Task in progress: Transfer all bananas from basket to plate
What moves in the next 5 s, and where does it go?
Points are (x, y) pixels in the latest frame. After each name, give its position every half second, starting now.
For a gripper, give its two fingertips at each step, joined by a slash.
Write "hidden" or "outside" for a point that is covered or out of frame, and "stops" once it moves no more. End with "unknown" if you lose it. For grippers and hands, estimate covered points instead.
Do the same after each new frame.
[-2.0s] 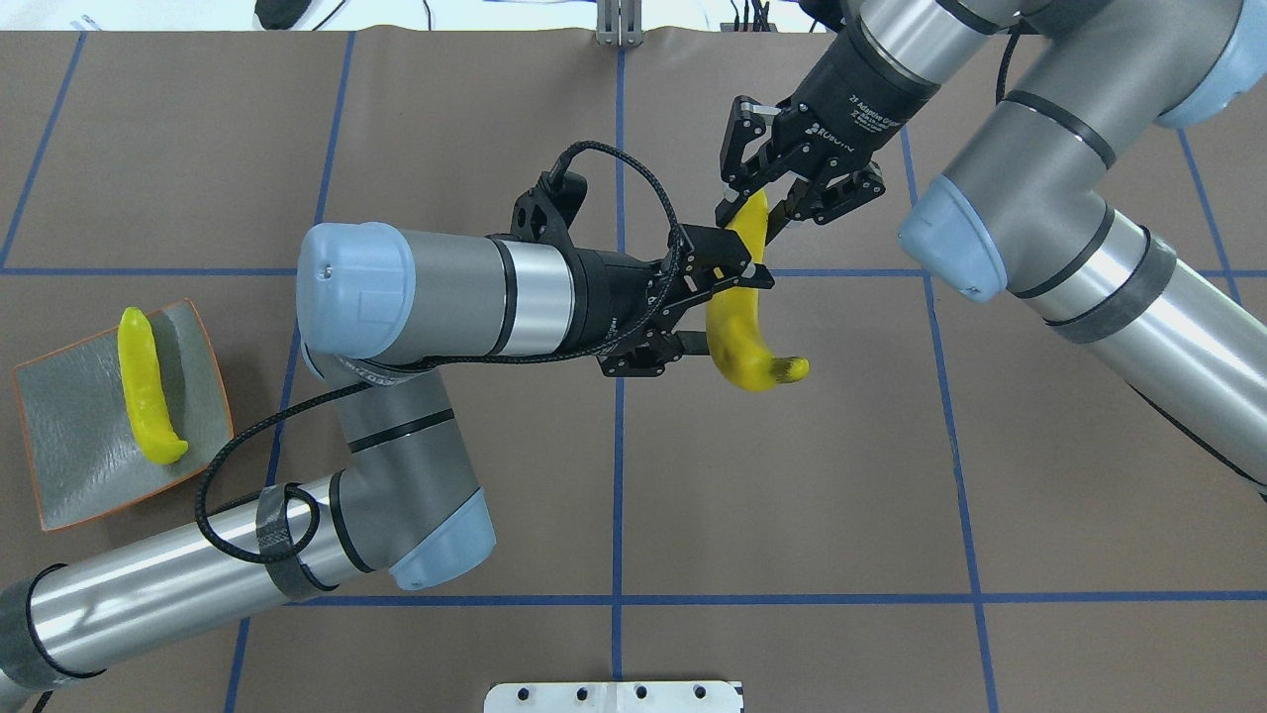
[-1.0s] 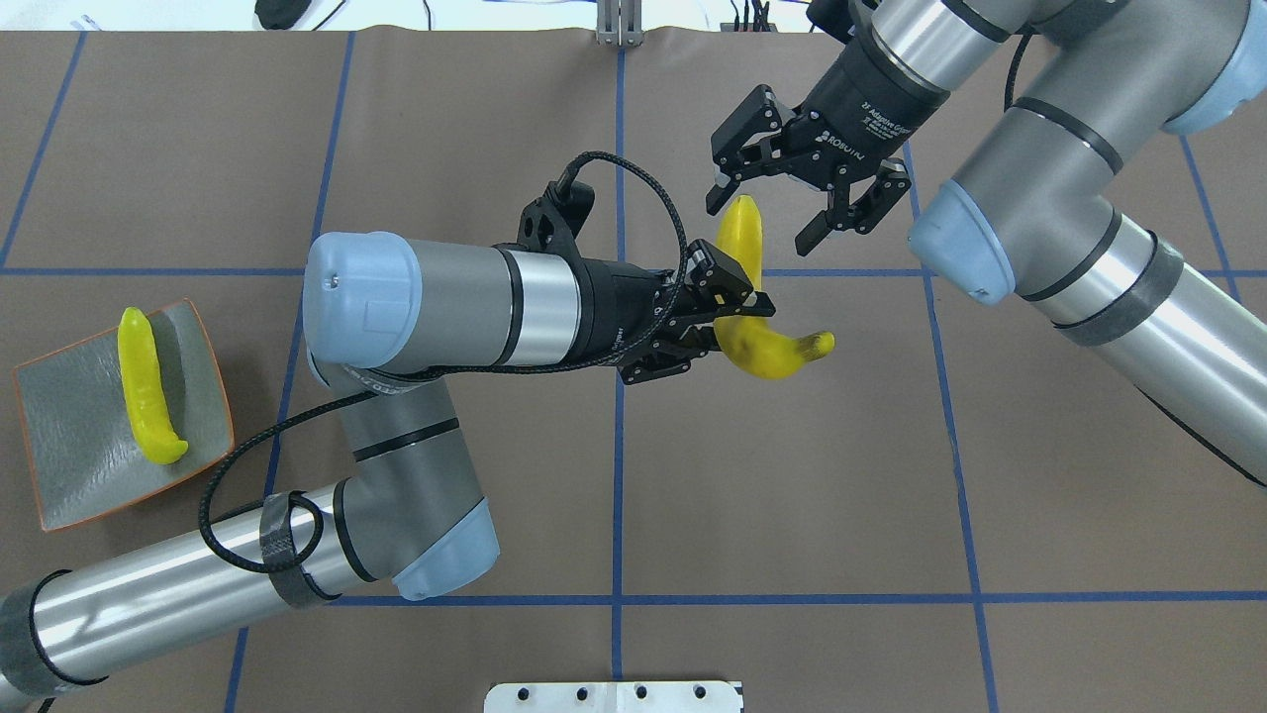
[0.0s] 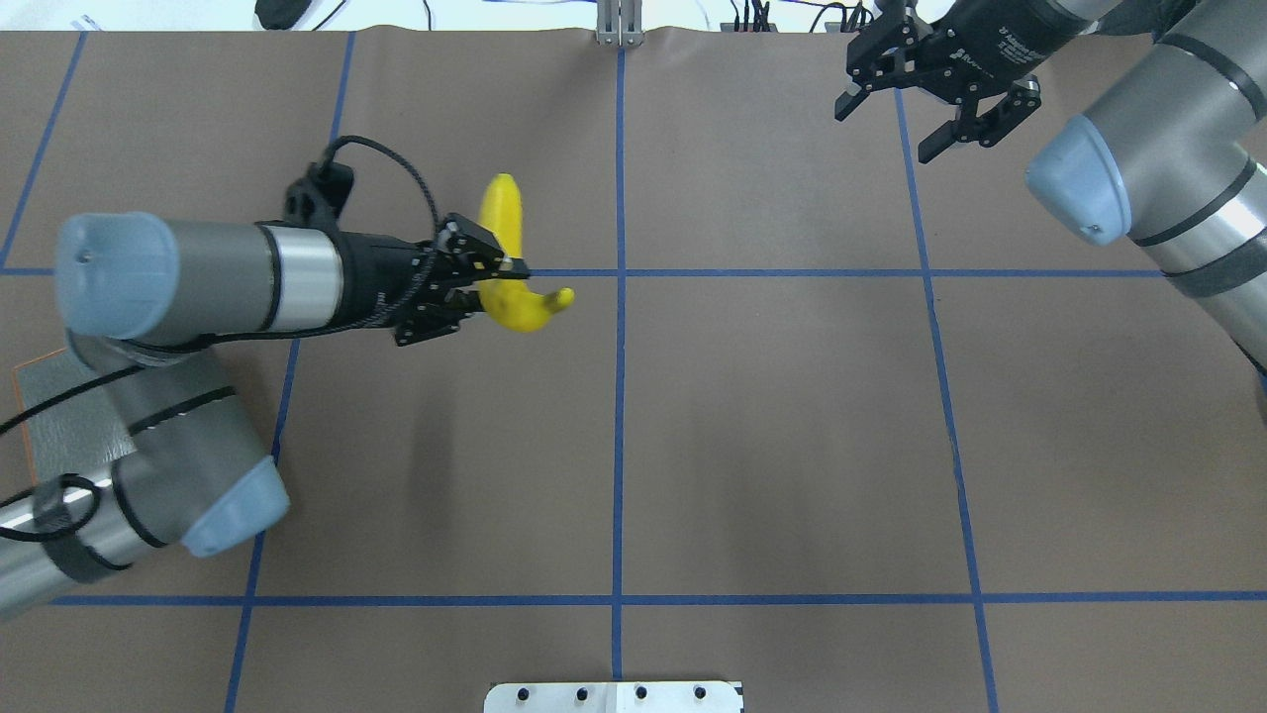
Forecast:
yellow banana: (509, 267) (239, 256) (113, 308) (95, 340) (99, 373) (89, 402) (109, 430) (109, 412) stops
robot's left gripper: (514, 298)/(533, 271) (241, 285)/(257, 255) (108, 341)/(123, 309) (95, 369)/(112, 338) (109, 402)/(128, 372) (87, 428)/(107, 398) (68, 439)/(112, 373) (43, 348)/(94, 291) (91, 232)/(162, 193) (120, 206)/(191, 169) (137, 193)/(207, 156)
robot's right gripper: (840, 119)/(916, 157) (942, 133)/(1016, 153) (1009, 138)/(1085, 144) (1023, 146)/(1100, 148) (1024, 147)/(1101, 148) (1024, 146)/(1101, 148) (1028, 145)/(1105, 147) (1098, 152)/(1177, 146) outside outside outside

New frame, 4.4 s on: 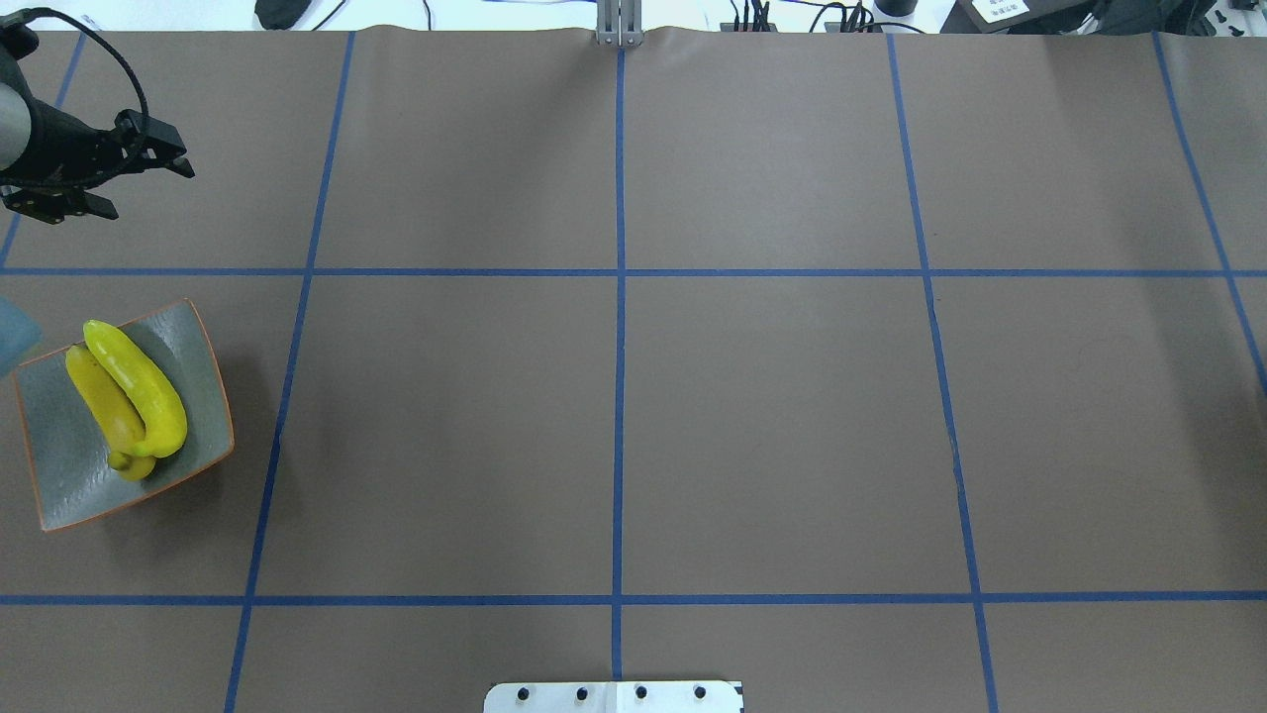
robot's left gripper: (115, 210)/(186, 173) (134, 196)/(204, 159) (142, 191)/(211, 154) (144, 192)/(214, 155) (150, 189)/(220, 152) stops

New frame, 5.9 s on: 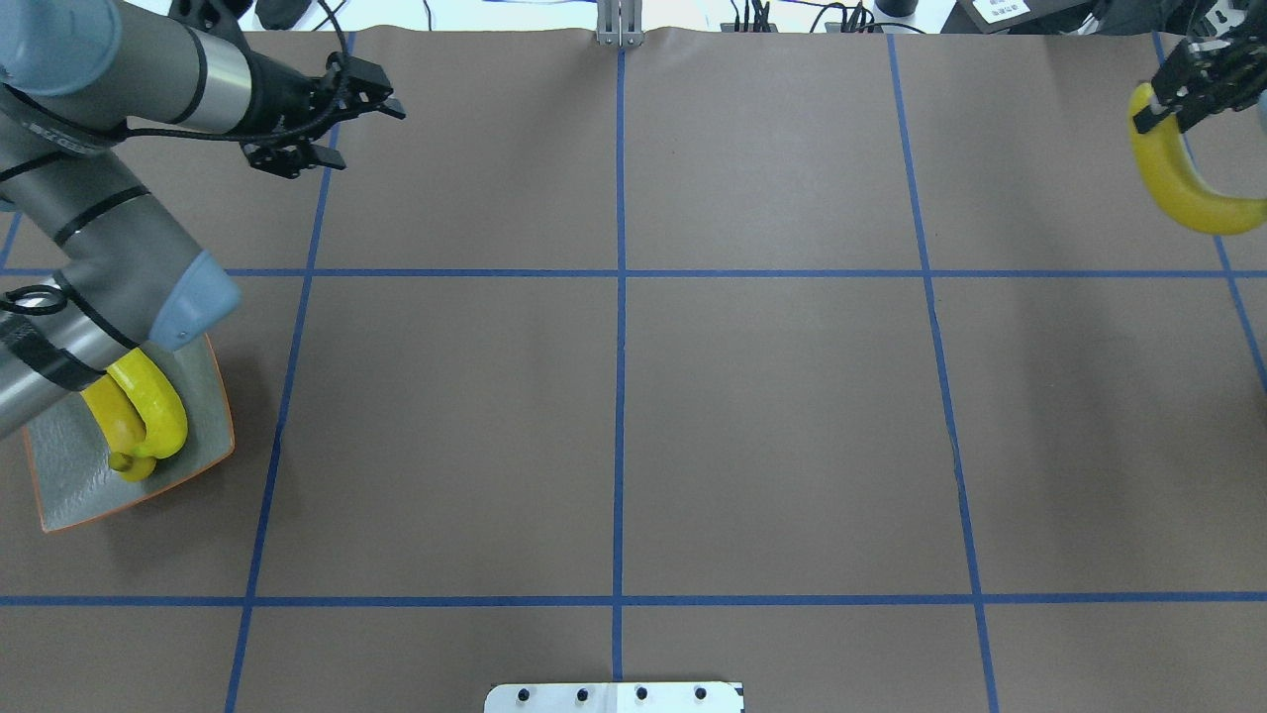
yellow banana: (1180, 180) (986, 193) (883, 206) (790, 228) (737, 249) (703, 263) stops
robot's left gripper: (339, 158)/(395, 114) (527, 188)/(575, 125) (624, 253)/(664, 182) (654, 277)/(692, 204) (658, 278)/(696, 206) (656, 287)/(696, 217) (667, 303)/(708, 235) (676, 313)/(719, 246) (688, 312)/(728, 250) (700, 313)/(730, 268) (707, 311)/(728, 281)
robot's right gripper: (1148, 130)/(1177, 132) (943, 131)/(974, 139) (854, 140)/(885, 152) (770, 162)/(802, 176) (703, 189)/(736, 202) (686, 194)/(720, 209) (685, 194)/(719, 209) (685, 195)/(719, 209) (684, 196)/(719, 210) (684, 199)/(718, 213) (682, 201)/(727, 220)

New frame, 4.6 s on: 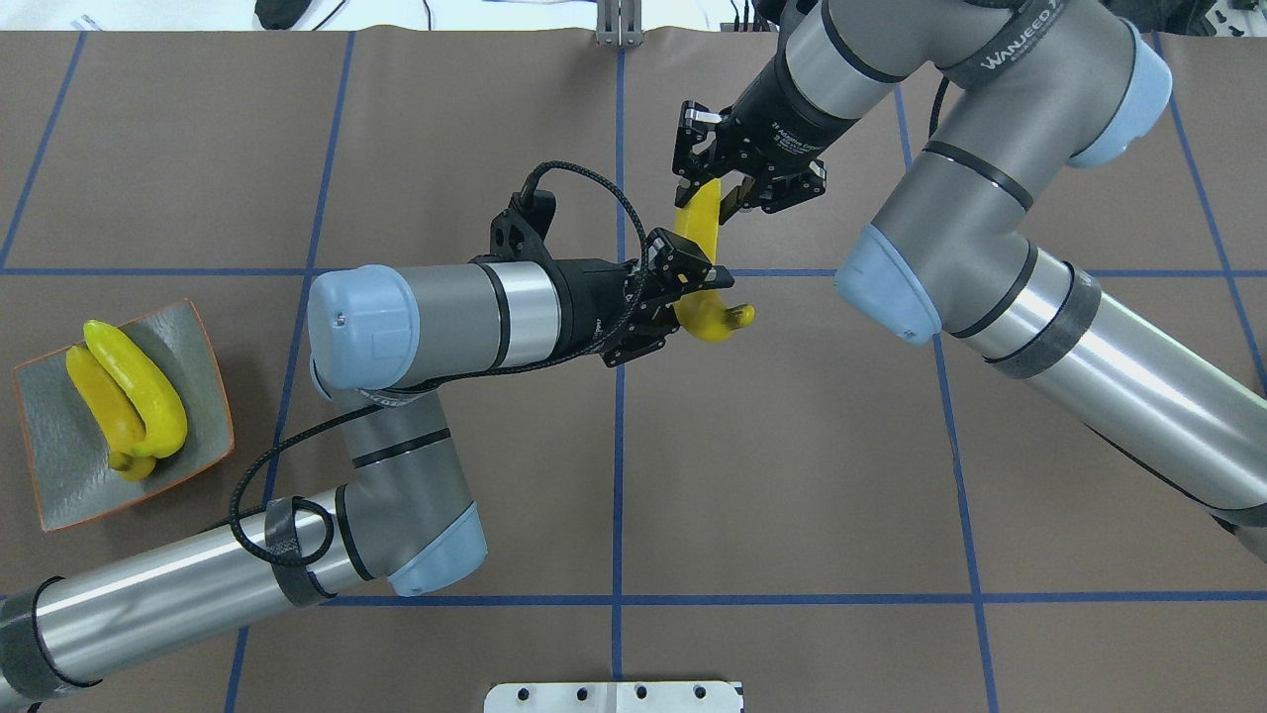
yellow banana: (703, 269) (701, 268) (637, 262) (566, 257) (390, 263) (226, 277) (177, 285) (172, 305) (168, 324) (164, 340) (160, 356)
robot's left gripper: (706, 310)/(729, 276) (707, 311)/(727, 281) (698, 314)/(718, 285) (609, 312)/(628, 284) (396, 314)/(415, 284) (234, 321)/(252, 288) (193, 325)/(208, 292) (187, 338)/(203, 307) (175, 363)/(193, 333) (171, 385)/(190, 354) (166, 395)/(190, 359)
robot's right gripper: (684, 201)/(718, 215) (677, 197)/(733, 221) (672, 174)/(751, 212) (740, 106)/(817, 151) (799, 99)/(874, 140) (808, 99)/(882, 139) (809, 104)/(883, 143) stops

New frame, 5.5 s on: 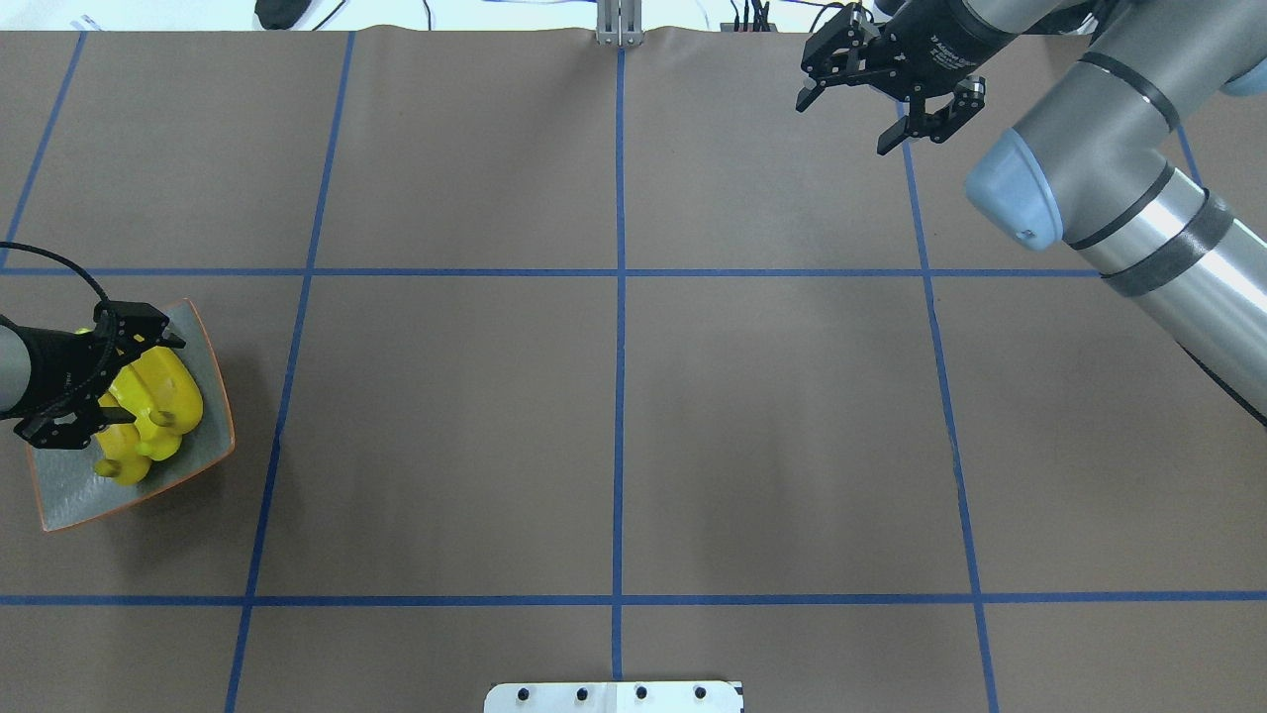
robot's left gripper: (132, 410)/(179, 343) (136, 343)/(187, 277) (221, 250)/(278, 189) (264, 227)/(319, 167) (297, 212)/(352, 153) (313, 207)/(368, 148) (319, 209)/(375, 151) stops
robot's right gripper: (804, 108)/(878, 147) (860, 96)/(933, 133) (1049, 95)/(1121, 118) (1243, 150)/outside outside outside outside outside outside outside outside

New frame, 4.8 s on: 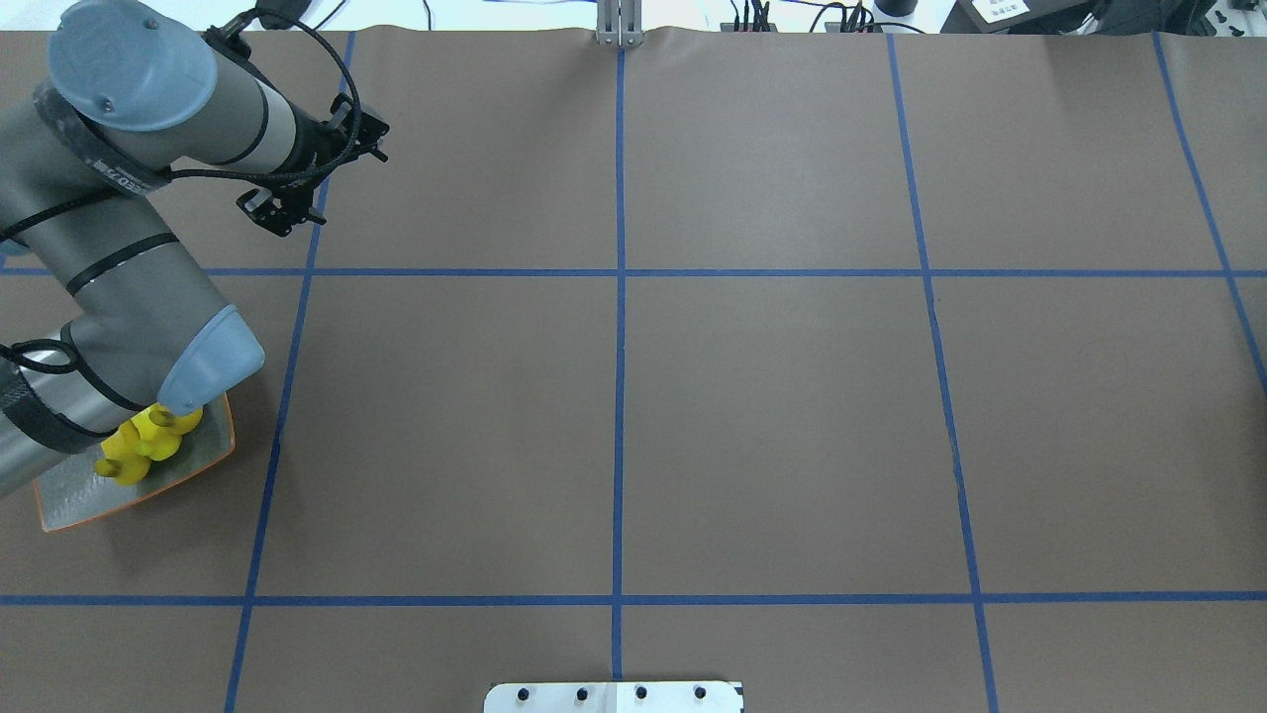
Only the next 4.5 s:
robot's left gripper: (322, 214)/(379, 157) (322, 213)/(379, 157) (322, 215)/(379, 158) (320, 216)/(377, 159) (321, 217)/(378, 160) (321, 217)/(378, 160) (320, 217)/(377, 161) (321, 223)/(378, 167) (323, 226)/(379, 171) (365, 224)/(420, 171)

